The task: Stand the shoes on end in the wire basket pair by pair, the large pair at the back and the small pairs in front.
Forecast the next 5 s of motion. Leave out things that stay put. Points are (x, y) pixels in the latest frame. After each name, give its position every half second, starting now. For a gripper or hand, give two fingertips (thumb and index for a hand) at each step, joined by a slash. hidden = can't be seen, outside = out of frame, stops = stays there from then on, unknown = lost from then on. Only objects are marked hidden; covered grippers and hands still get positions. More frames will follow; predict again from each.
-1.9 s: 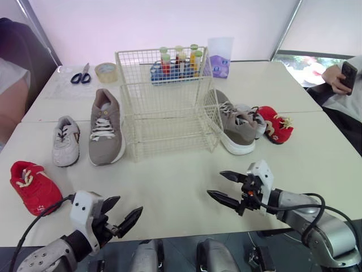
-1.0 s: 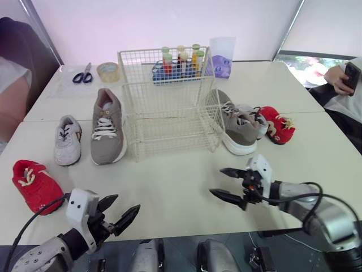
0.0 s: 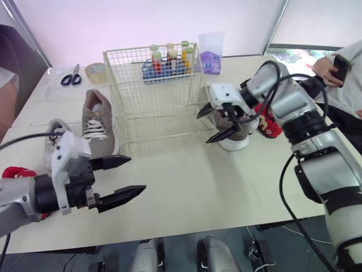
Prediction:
white wire basket: (158, 101) (160, 101) (162, 100) (162, 100) (166, 101) (160, 101) (160, 101) (160, 100) (160, 99) (162, 97) (163, 97)
large grey sneaker: (224, 118) (224, 118) (223, 118) (223, 118) (227, 120) (222, 118) (221, 118) (232, 97) (258, 42) (214, 13) (154, 27)
left gripper: (132, 159)/(147, 186) (134, 157)/(150, 183) (137, 155)/(153, 180) (138, 153)/(154, 177) (133, 134)/(154, 146) (146, 157)/(168, 170) (146, 161)/(168, 174) (142, 152)/(164, 164) (131, 126)/(151, 136) (72, 51)/(95, 52) (67, 19)/(85, 20)
right gripper: (196, 118)/(205, 142) (195, 126)/(198, 141) (193, 135)/(191, 140) (192, 132)/(191, 147) (253, 52)/(232, 66) (264, 116)/(243, 122) (245, 117)/(234, 122) (249, 94)/(243, 98) (285, 36)/(278, 39) (255, 3)/(247, 4) (211, 4)/(206, 17)
human hand: (338, 70)/(343, 83) (349, 81)/(350, 94) (361, 92)/(357, 105) (361, 105)/(356, 118) outside (358, 108)/(349, 118) (359, 108)/(350, 118) (359, 108)/(350, 118) outside outside outside

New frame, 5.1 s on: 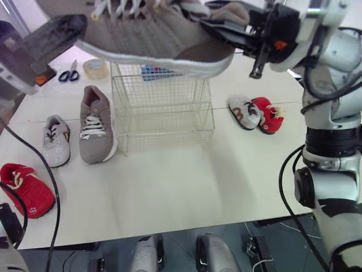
large grey sneaker: (144, 31) (136, 45) (137, 27) (141, 9) (147, 23) (174, 6) (189, 7) (188, 26) (187, 28) (188, 29) (179, 34)
left gripper: (71, 17)/(87, 18) (68, 24)/(80, 21) (74, 20)/(82, 16) (83, 13)/(86, 6) (89, 36)/(93, 31) (109, 64)/(120, 57) (118, 91)/(138, 97) (109, 105)/(131, 112) (109, 106)/(131, 112) (114, 105)/(135, 111) (115, 110)/(136, 115)
right gripper: (204, 5)/(199, 22) (196, 29)/(192, 46) (220, 0)/(204, 23) (198, 0)/(191, 4) (183, 2)/(177, 0) (210, 1)/(203, 0) (213, 1)/(204, 4) (195, 5)/(186, 20) (195, 3)/(186, 26) (202, 3)/(193, 17) (191, 9)/(184, 24)
human hand: outside outside outside (360, 107)/(351, 118) (361, 108)/(353, 119) (361, 108)/(353, 119) (359, 105)/(351, 113) (358, 103)/(350, 112) stops

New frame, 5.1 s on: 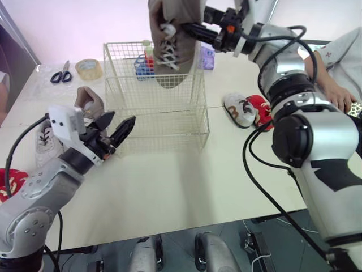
white wire basket: (157, 96) (158, 97) (155, 98) (156, 98) (157, 97) (157, 96) (166, 94) (174, 94) (174, 99) stops
large grey sneaker: (176, 35) (164, 61) (161, 62) (162, 63) (162, 63) (162, 62) (175, 57) (186, 57) (177, 62) stops
large grey sneaker: (93, 127) (94, 127) (92, 128) (94, 127) (94, 126) (94, 126) (98, 125) stops
left gripper: (115, 111)/(136, 116) (114, 114)/(135, 118) (113, 108)/(134, 113) (107, 104)/(128, 109) (109, 103)/(130, 107) (112, 102)/(133, 107) (117, 104)/(137, 108) (119, 105)/(139, 110) (118, 105)/(138, 110) (68, 85)/(95, 90) (71, 94)/(89, 98)
right gripper: (188, 10)/(181, 26) (192, 12)/(176, 41) (232, 0)/(206, 19) (186, 18)/(163, 45) (172, 29)/(155, 47) (165, 39)/(157, 43) (182, 35)/(174, 37) (195, 33)/(189, 39) (212, 44)/(182, 49) (227, 37)/(199, 59) (225, 60)/(209, 90)
human hand: (357, 101)/(347, 112) (361, 94)/(354, 106) (359, 94)/(351, 106) (355, 96)/(346, 108) (354, 97)/(345, 109) (353, 98)/(345, 109) (358, 101)/(349, 112) (361, 104)/(352, 115) (361, 104)/(353, 115) (361, 103)/(354, 115) outside

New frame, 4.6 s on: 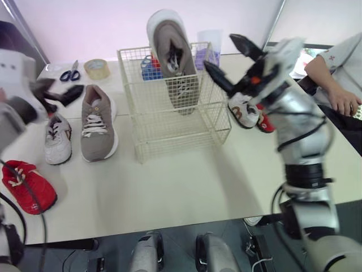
white wire basket: (173, 100) (173, 99) (174, 99) (176, 99) (182, 98) (182, 99) (182, 99) (182, 99) (181, 99) (177, 99) (172, 98)
large grey sneaker: (175, 62) (177, 61) (178, 60) (179, 60) (184, 59) (184, 60) (190, 60) (197, 59) (196, 59) (188, 59) (182, 58)
large grey sneaker: (99, 124) (100, 123) (100, 122) (90, 98) (78, 8) (127, 15) (147, 27) (163, 39) (159, 53) (148, 62) (142, 61)
small white shoe: (244, 111) (245, 111) (246, 111) (247, 111) (252, 112) (250, 111) (249, 111) (249, 111) (249, 111) (245, 110) (240, 108)
left gripper: (55, 80)/(84, 86) (75, 97)/(90, 101) (90, 110)/(93, 114) (79, 88)/(81, 92) (67, 1)/(73, 7) (122, 13)/(131, 22) (141, 19)/(148, 35) (156, 24)/(159, 48) (134, 49)/(156, 55) (118, 73)/(145, 89) (133, 122)/(154, 147)
right gripper: (230, 35)/(204, 61) (224, 66)/(211, 97) (220, 88)/(216, 121) (228, 72)/(218, 102) (244, 65)/(229, 89) (244, 82)/(230, 105) (246, 82)/(232, 105) (248, 80)/(233, 102) (245, 82)/(229, 102) (234, 85)/(222, 107) (217, 97)/(215, 125)

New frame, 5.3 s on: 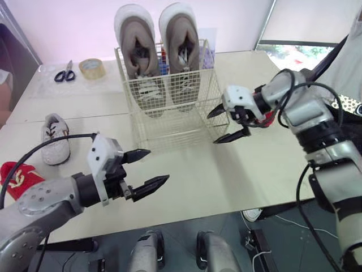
white wire basket: (170, 97) (168, 97) (169, 97) (171, 96) (171, 97) (173, 97) (168, 99) (167, 99) (167, 99) (165, 99) (163, 99)
large grey sneaker: (140, 61) (139, 61) (140, 61) (141, 60) (140, 60) (142, 61) (135, 62) (135, 63) (135, 62) (133, 62) (130, 63)
left gripper: (151, 151)/(170, 176) (149, 145)/(169, 168) (151, 141)/(171, 163) (153, 139)/(173, 160) (153, 135)/(173, 154) (155, 123)/(177, 135) (162, 119)/(187, 125) (159, 123)/(184, 129) (157, 123)/(182, 130) (147, 110)/(170, 115) (131, 88)/(152, 90)
right gripper: (207, 117)/(213, 142) (204, 128)/(205, 139) (196, 131)/(195, 138) (195, 133)/(194, 139) (204, 117)/(199, 124) (252, 35)/(235, 46) (266, 103)/(245, 109) (253, 110)/(236, 115) (243, 109)/(231, 113) outside outside

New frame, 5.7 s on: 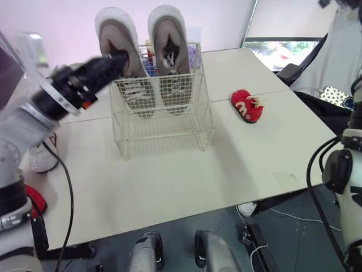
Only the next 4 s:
white wire basket: (160, 99) (167, 98) (168, 98) (169, 98) (168, 98) (168, 98) (167, 98) stops
large grey sneaker: (171, 60) (179, 60) (180, 60) (181, 60) (180, 60) (181, 60) (180, 59) (176, 59) (176, 59)
large grey sneaker: (125, 63) (133, 62) (135, 61) (136, 61) (135, 61) (135, 61) (134, 61) (131, 61) (131, 61)
small white shoe: hidden (170, 6) (147, 23) (148, 23) (157, 20) (177, 24) (200, 31) (208, 60) (200, 82)
left gripper: (110, 57)/(127, 54) (93, 0)/(107, 1) (114, 6)/(124, 3) (124, 9)/(131, 4) (132, 7)/(139, 2) (139, 42)/(149, 39) (142, 84)/(157, 86) (141, 110)/(157, 115) (141, 117)/(157, 121)
right gripper: outside (220, 2)/(211, 6) (205, 8)/(195, 25) (199, 8)/(188, 19) (178, 3)/(171, 1) (195, 0)/(187, 0) (216, 10)/(206, 13) (216, 45)/(207, 58) (205, 65)/(198, 83)

